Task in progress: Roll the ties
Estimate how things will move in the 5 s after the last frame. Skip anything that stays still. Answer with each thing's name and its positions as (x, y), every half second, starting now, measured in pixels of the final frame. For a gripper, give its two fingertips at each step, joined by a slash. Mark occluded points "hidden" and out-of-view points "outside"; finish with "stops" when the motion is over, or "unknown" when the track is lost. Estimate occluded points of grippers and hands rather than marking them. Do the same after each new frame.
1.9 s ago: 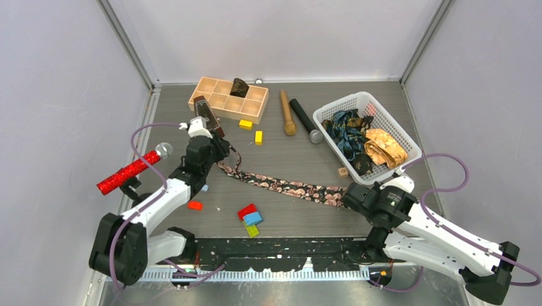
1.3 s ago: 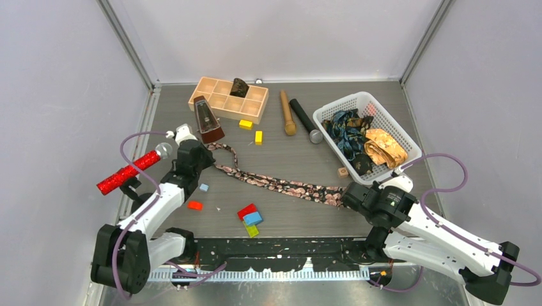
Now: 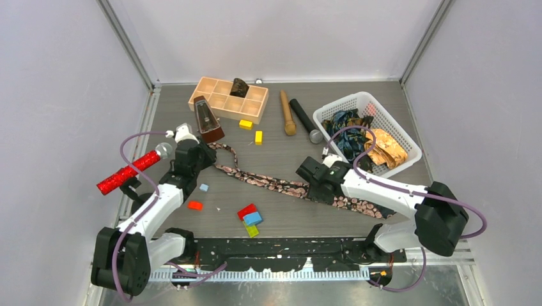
dark floral tie: (308, 191) (308, 191) (309, 191) (311, 192) (315, 193) (317, 194) stops
robot's left gripper: (209, 153)/(214, 150) (210, 153)/(215, 150) (210, 153)/(215, 151) (210, 153)/(215, 151) (211, 154)/(216, 151) (224, 152)/(233, 148) (241, 145)/(251, 141) (238, 153)/(249, 149) (238, 156)/(249, 152) (241, 156)/(246, 154) (240, 158)/(241, 158)
robot's right gripper: (313, 198)/(323, 200) (319, 199)/(328, 201) (323, 199)/(329, 200) (331, 199)/(331, 199) (348, 199)/(351, 201) (341, 190)/(354, 196) (330, 186)/(342, 192) (329, 187)/(340, 193) stops

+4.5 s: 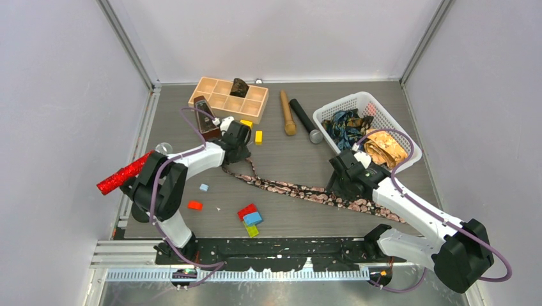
robot's left gripper: (241, 156)/(246, 154) (240, 158)/(241, 158) (232, 167)/(233, 166) (223, 173)/(227, 171) (220, 177)/(226, 173) (218, 175)/(220, 174) (216, 176)/(218, 175) (216, 175)/(217, 175) (217, 170)/(218, 169) (216, 173)/(218, 171) (209, 174)/(217, 168)
robot's right gripper: (329, 190)/(341, 196) (329, 190)/(341, 196) (327, 190)/(338, 195) (314, 189)/(325, 193) (302, 195)/(312, 199) (310, 195)/(320, 198) (318, 196)/(323, 198) (324, 196)/(326, 196) stops

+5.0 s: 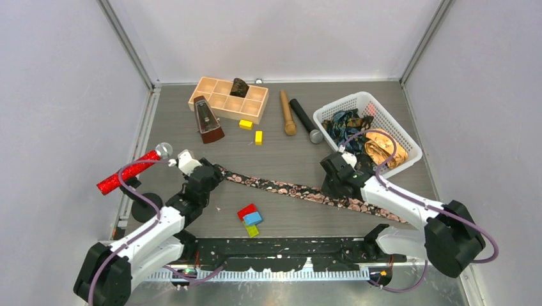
robot's left gripper: (209, 173)/(217, 168) (208, 170)/(218, 164) (210, 171)/(218, 167) (203, 163)/(204, 162) (197, 167)/(198, 167) (196, 168)/(196, 168) (195, 169)/(196, 169) (188, 171)/(202, 165) (198, 173)/(211, 168) (204, 171)/(217, 167) (208, 169)/(220, 165)
robot's right gripper: (322, 193)/(324, 194) (305, 182)/(307, 182) (291, 177)/(293, 178) (234, 158)/(235, 158) (208, 160)/(208, 161) (207, 168)/(207, 168) (207, 169)/(207, 169) (204, 156)/(204, 156) (259, 174)/(261, 174) (331, 185)/(343, 190) (346, 197)/(358, 203)

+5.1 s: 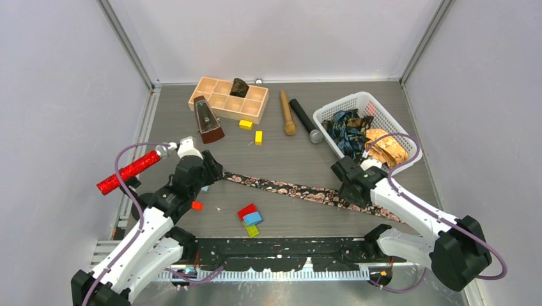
dark floral tie: (330, 197) (331, 197) (335, 197) (340, 197) (345, 198) (353, 199) stops
robot's right gripper: (346, 197)/(358, 203) (344, 200)/(352, 204) (348, 202)/(349, 203) (362, 199)/(362, 199) (380, 199)/(380, 199) (386, 198)/(388, 202) (377, 192)/(386, 202) (356, 148)/(366, 171) (374, 121)/(371, 149) (367, 116)/(368, 142) (325, 141)/(337, 156)

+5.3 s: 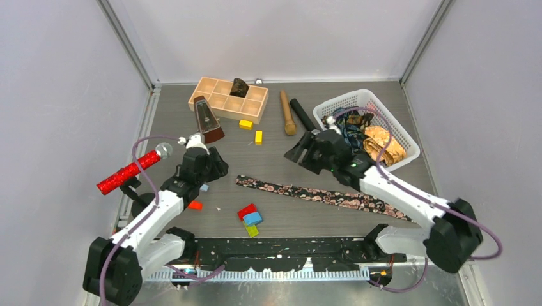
robot's left gripper: (215, 169)/(226, 165) (224, 170)/(229, 168) (229, 173)/(230, 173) (225, 174)/(225, 173) (220, 173)/(220, 172) (220, 174)/(221, 174) (223, 176)/(226, 174) (222, 172)/(226, 170) (227, 171)/(233, 168) (229, 174)/(236, 170) (232, 174)/(239, 171)
robot's right gripper: (288, 154)/(301, 162) (256, 167)/(257, 168) (246, 172)/(247, 172) (242, 177)/(242, 177) (237, 181)/(237, 181) (235, 173)/(235, 173) (252, 184)/(252, 184) stops

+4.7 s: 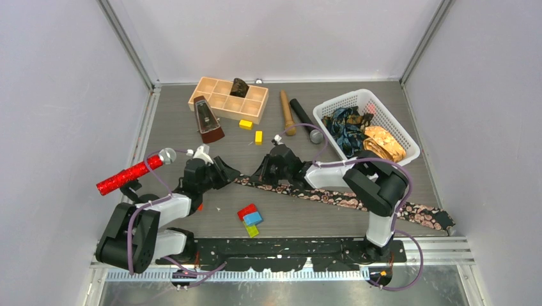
robot's left gripper: (232, 175)/(239, 172) (231, 175)/(240, 171) (233, 178)/(243, 174) (237, 178)/(243, 176) (239, 173)/(241, 172) (238, 173)/(241, 172) (232, 177)/(242, 174) (236, 178)/(243, 175) (238, 175)/(239, 175) (238, 174)/(239, 173) (248, 174)/(249, 174)

